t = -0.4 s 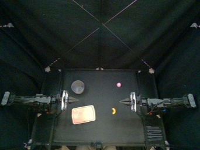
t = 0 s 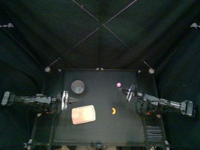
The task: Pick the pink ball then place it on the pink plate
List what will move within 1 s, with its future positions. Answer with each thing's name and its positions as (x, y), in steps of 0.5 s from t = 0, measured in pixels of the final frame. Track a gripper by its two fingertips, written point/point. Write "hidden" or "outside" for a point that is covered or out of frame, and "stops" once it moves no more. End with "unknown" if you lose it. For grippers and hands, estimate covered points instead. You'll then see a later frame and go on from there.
right gripper: (119, 90)/(119, 89) (118, 88)/(121, 82) (117, 87)/(120, 80)

